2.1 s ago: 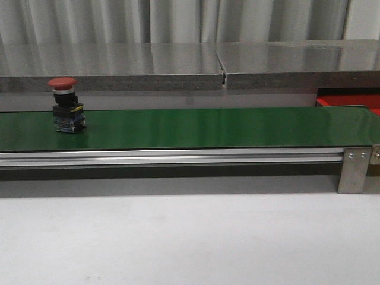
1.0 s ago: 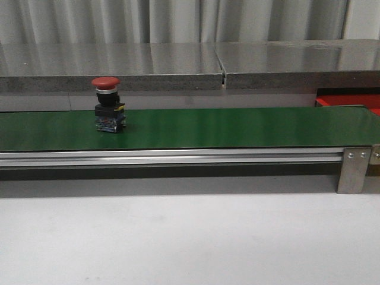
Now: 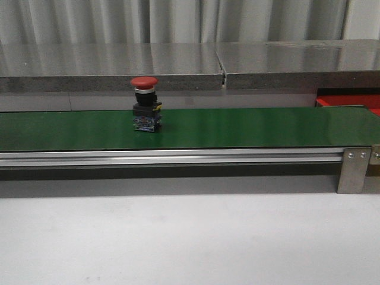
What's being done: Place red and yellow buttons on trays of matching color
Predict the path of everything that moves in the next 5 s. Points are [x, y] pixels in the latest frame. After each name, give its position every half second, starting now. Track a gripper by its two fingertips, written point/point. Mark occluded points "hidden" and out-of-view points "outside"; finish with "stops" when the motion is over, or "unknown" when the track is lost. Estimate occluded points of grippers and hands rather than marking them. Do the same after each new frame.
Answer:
red mushroom push button: [147, 104] [165, 104] [183, 103] [203, 103] [221, 103] [240, 102] [258, 102] [277, 101] [293, 95] [328, 70] [373, 66]
yellow mushroom push button: hidden hidden hidden [7, 113] [20, 113] [32, 112] [51, 111] [70, 110] [90, 110] [110, 110] [130, 109]
robot's right gripper: outside outside outside outside outside outside outside [301, 80]/[336, 78] [288, 96]/[308, 93] [319, 50]/[336, 48] [377, 67]/outside

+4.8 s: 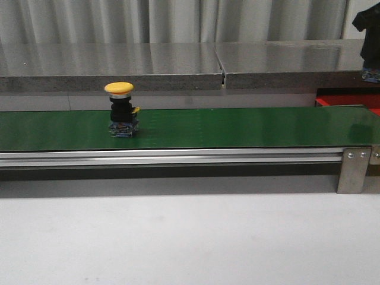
red mushroom push button: [374, 56] [370, 82] [368, 100] [366, 112] stops
yellow mushroom push button: [122, 109] [141, 109] [161, 109] [181, 109] [201, 108] [219, 107] [239, 107] [259, 107] [279, 107] [310, 84] hidden
robot's right gripper: [370, 54]/outside [367, 82]/outside [360, 104]/[376, 102] [358, 108]/[378, 105] [357, 77]/outside [374, 24]/outside [378, 43]/outside [307, 83]/[333, 76] [275, 103]/[299, 94] [284, 93]/[298, 88] outside

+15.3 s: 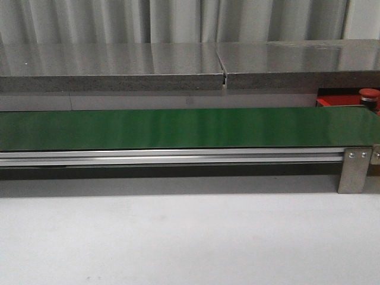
red mushroom push button: hidden hidden hidden hidden hidden hidden [2, 108] [20, 108] [41, 107] [60, 107] [78, 107]

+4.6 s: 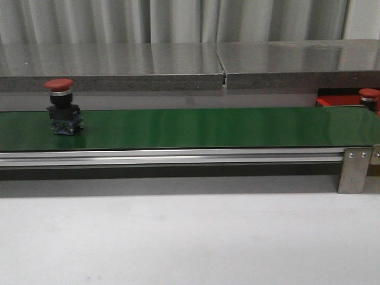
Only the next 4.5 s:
red mushroom push button: [64, 107] [82, 107] [102, 106] [121, 106] [140, 106] [159, 106] [178, 105] [198, 105] [217, 105] [237, 104]
yellow mushroom push button: hidden hidden hidden hidden hidden hidden [0, 113] [3, 110] [15, 109] [34, 108]

